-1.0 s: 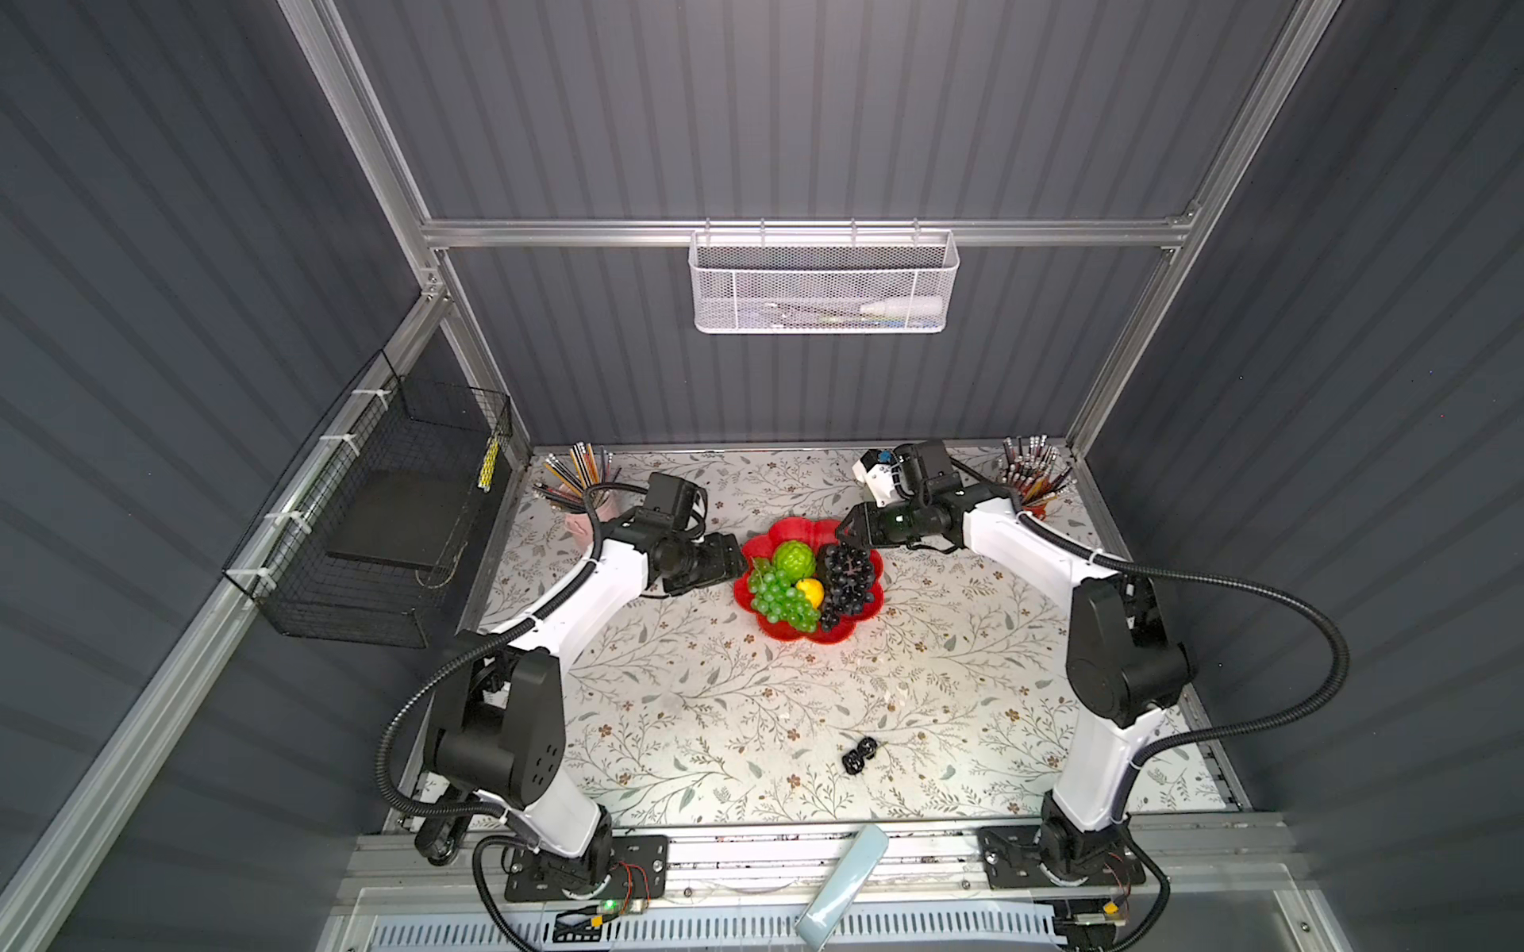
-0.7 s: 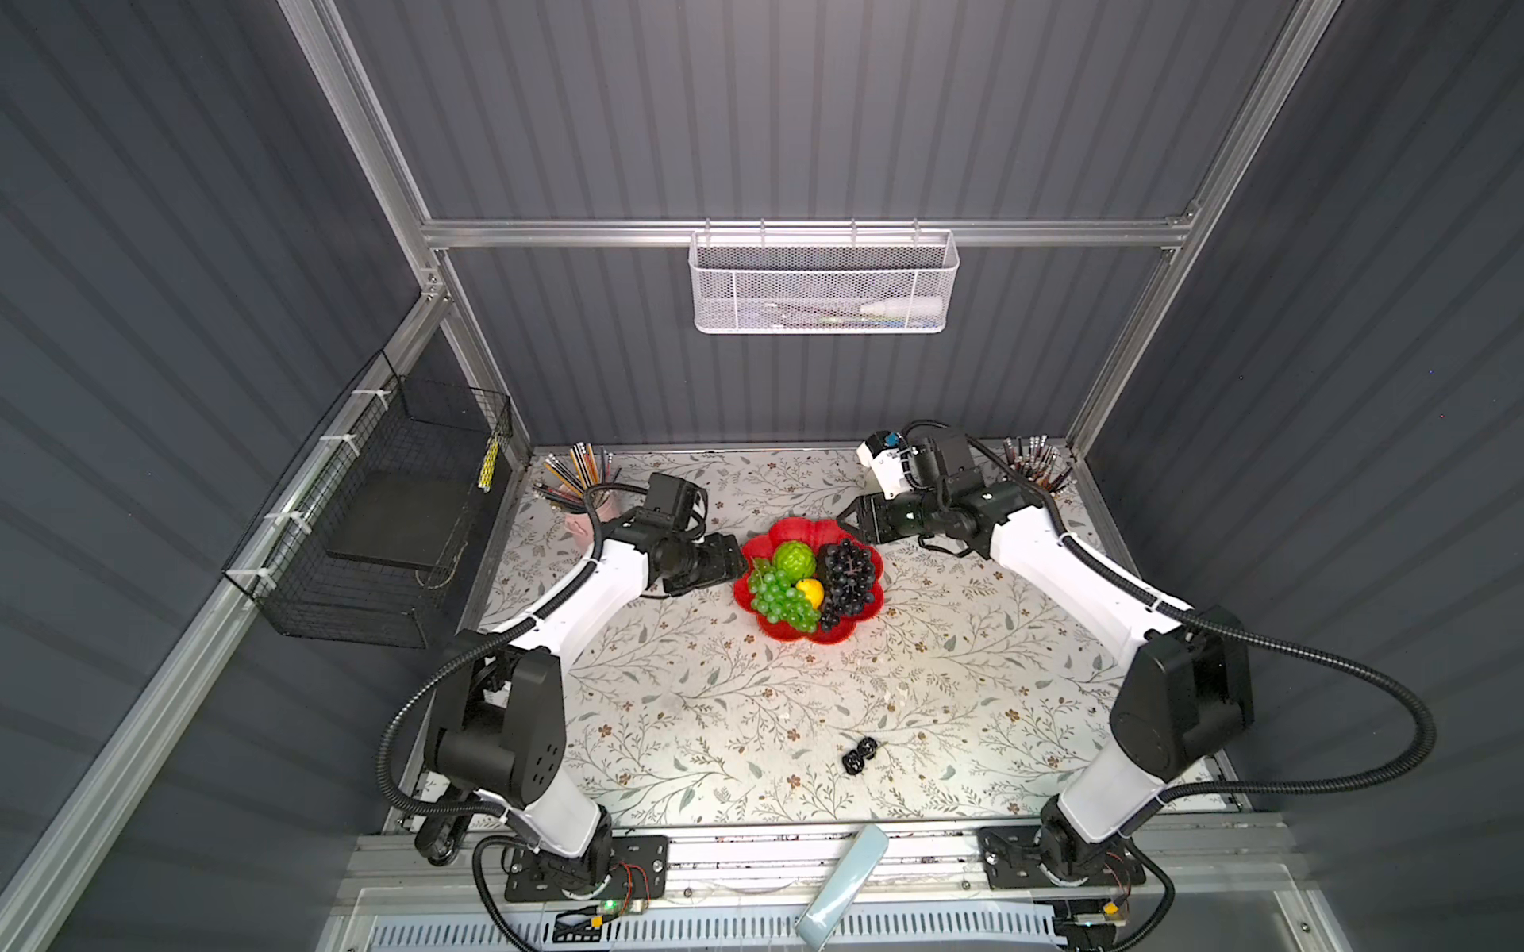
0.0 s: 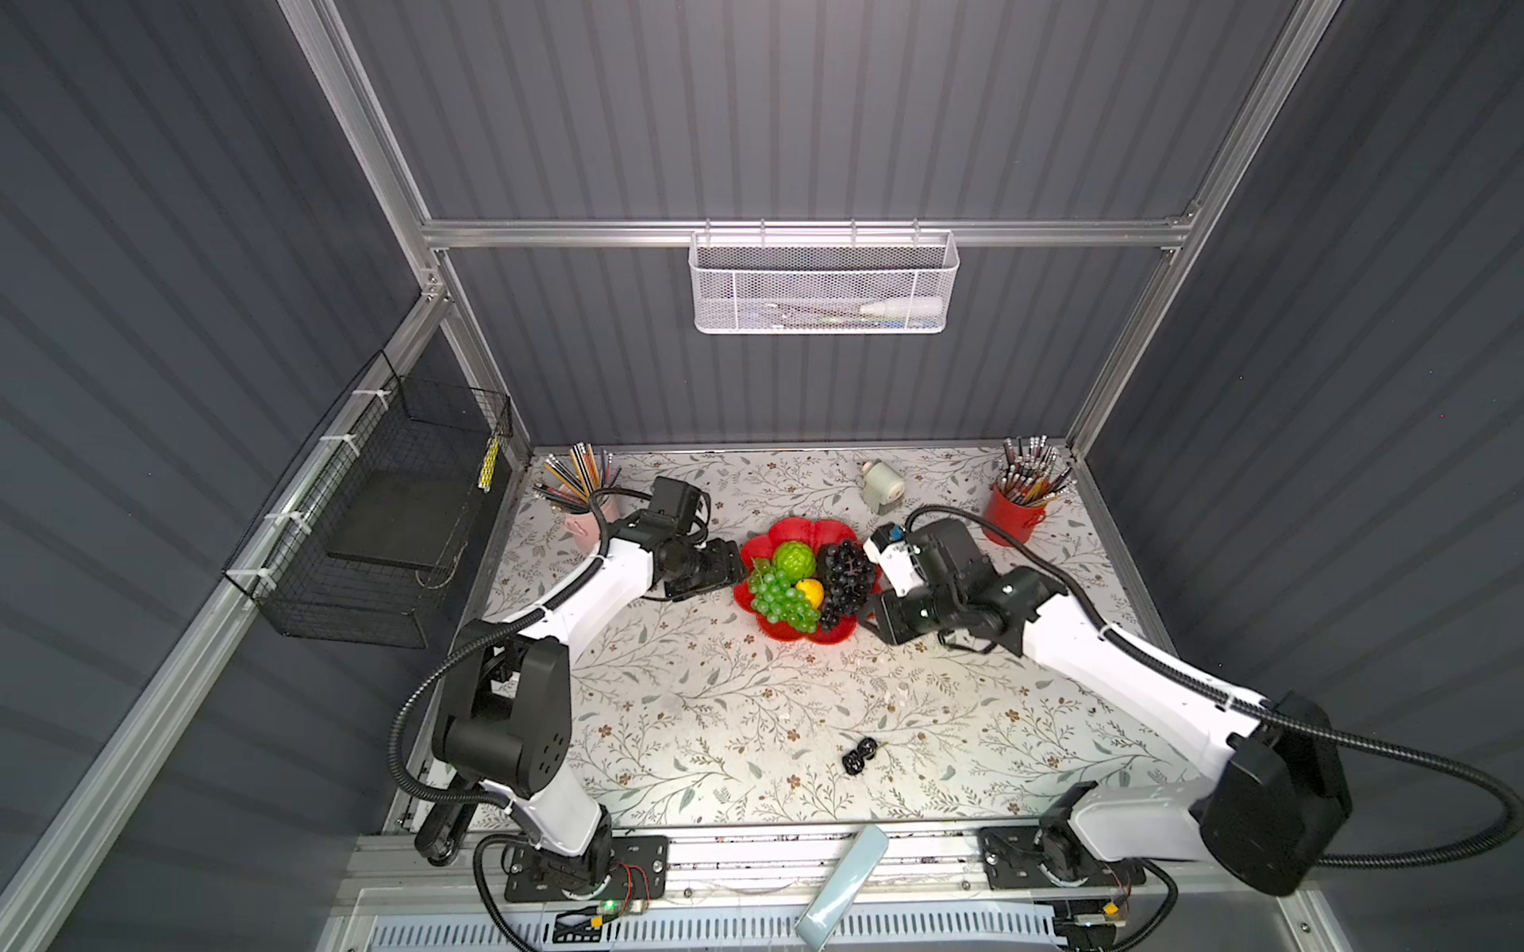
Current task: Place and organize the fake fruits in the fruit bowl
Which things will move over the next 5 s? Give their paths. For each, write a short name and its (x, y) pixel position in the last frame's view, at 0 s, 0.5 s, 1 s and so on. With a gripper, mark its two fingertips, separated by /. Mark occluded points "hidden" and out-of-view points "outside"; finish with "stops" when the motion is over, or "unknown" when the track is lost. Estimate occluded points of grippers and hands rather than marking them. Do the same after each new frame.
small black berry cluster: (860, 754) (859, 754) (854, 754) (854, 752) (859, 734) (850, 661) (829, 610) stops
robot's left gripper: (707, 580)/(745, 570) (706, 574)/(744, 564) (707, 572)/(744, 563) (708, 574)/(745, 565) (708, 574)/(745, 565) (708, 578)/(744, 568) (706, 580)/(743, 570) (704, 582)/(741, 572) (702, 580)/(740, 570) (700, 574)/(740, 564) (682, 554)/(733, 543)
robot's right gripper: (859, 620)/(875, 614) (860, 750)/(886, 745) (858, 755)/(882, 754) (860, 744)/(870, 744) (866, 728)/(867, 728) (869, 626)/(869, 626) (833, 596)/(834, 596) (827, 601)/(828, 601) (821, 593)/(828, 591) (818, 571)/(837, 563) (869, 533)/(901, 524)

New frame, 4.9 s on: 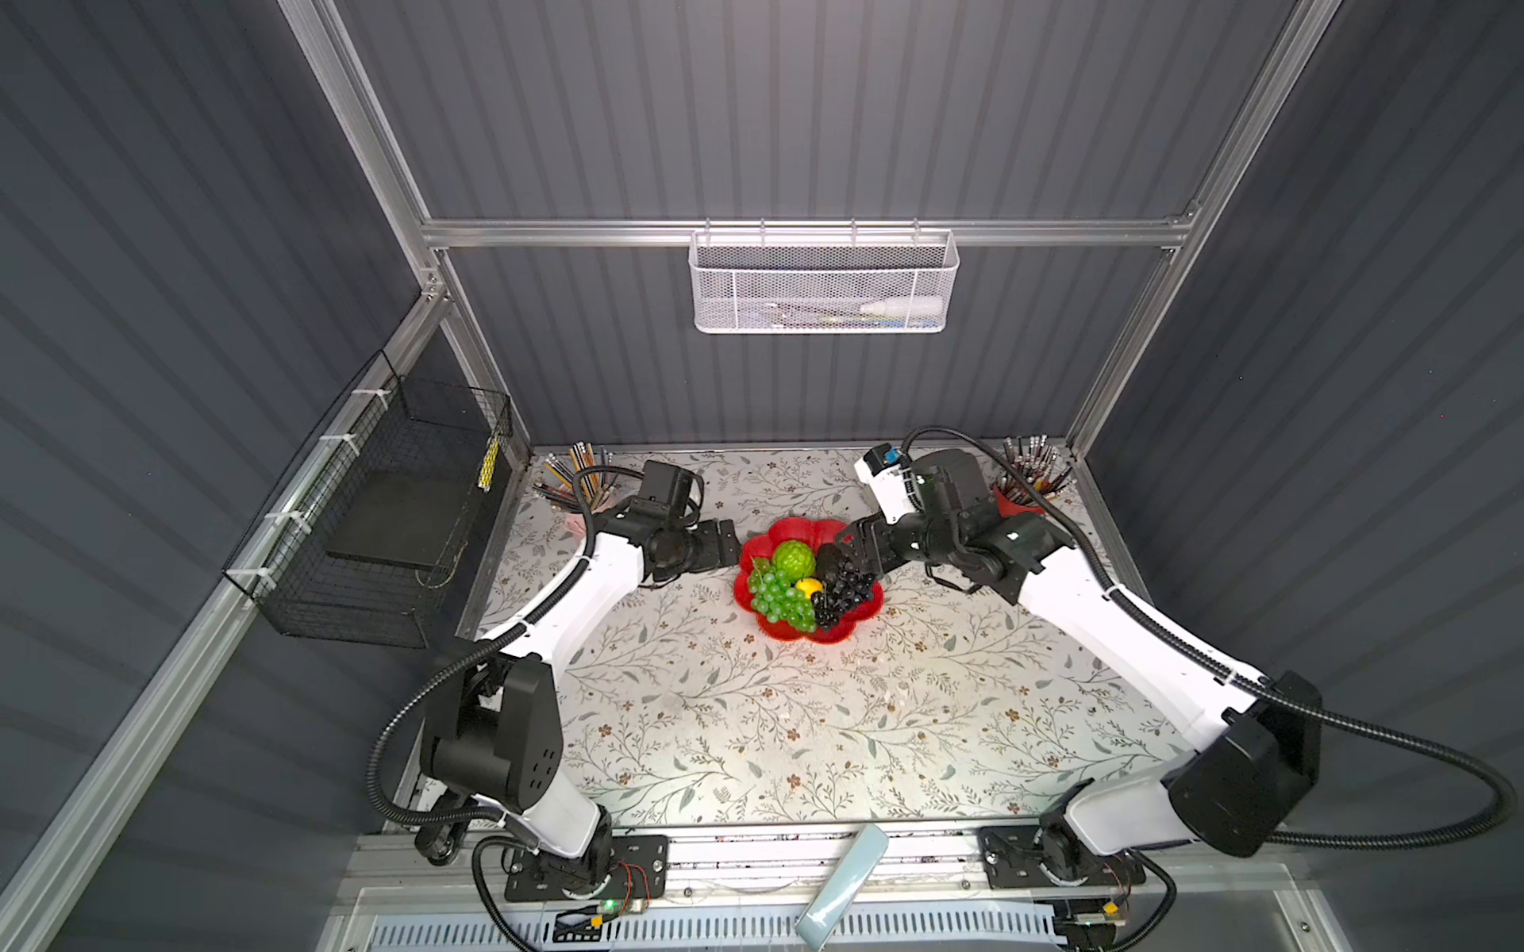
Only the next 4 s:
robot's left gripper: (687, 557)/(737, 546) (683, 557)/(733, 546) (684, 563)/(733, 552) (685, 564)/(734, 554) (685, 566)/(734, 555) (662, 551)/(716, 539) (586, 562)/(643, 556) (588, 589)/(644, 584) (588, 582)/(644, 576)
robot's right gripper: (836, 540)/(866, 527) (898, 553)/(917, 552) (871, 540)/(886, 540) (843, 540)/(856, 540) (837, 532)/(859, 530) (882, 497)/(934, 490) (987, 558)/(1047, 560) stops

